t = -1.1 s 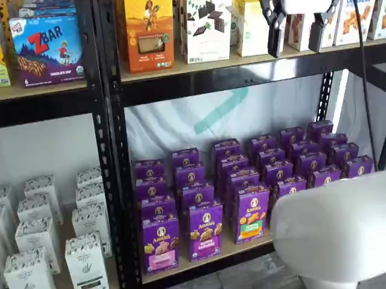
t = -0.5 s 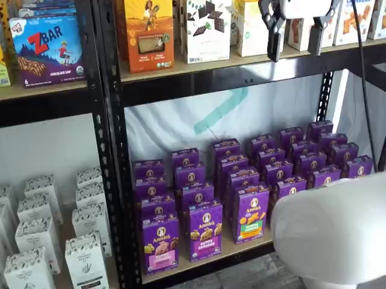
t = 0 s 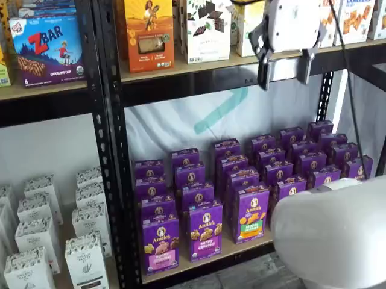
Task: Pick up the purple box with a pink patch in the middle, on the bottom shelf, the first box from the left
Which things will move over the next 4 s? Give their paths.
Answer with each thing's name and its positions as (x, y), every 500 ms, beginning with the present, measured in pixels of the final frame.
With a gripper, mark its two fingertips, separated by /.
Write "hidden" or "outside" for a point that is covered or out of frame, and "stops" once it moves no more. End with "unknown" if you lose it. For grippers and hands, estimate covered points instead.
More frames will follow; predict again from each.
white gripper with black fingers: (265, 90)/(305, 84) (254, 123)/(291, 116) (244, 159)/(279, 152) (239, 189)/(272, 181) (235, 212)/(267, 205) (230, 234)/(261, 226) (221, 250)/(251, 242) (209, 249)/(238, 242) (199, 242)/(227, 234)

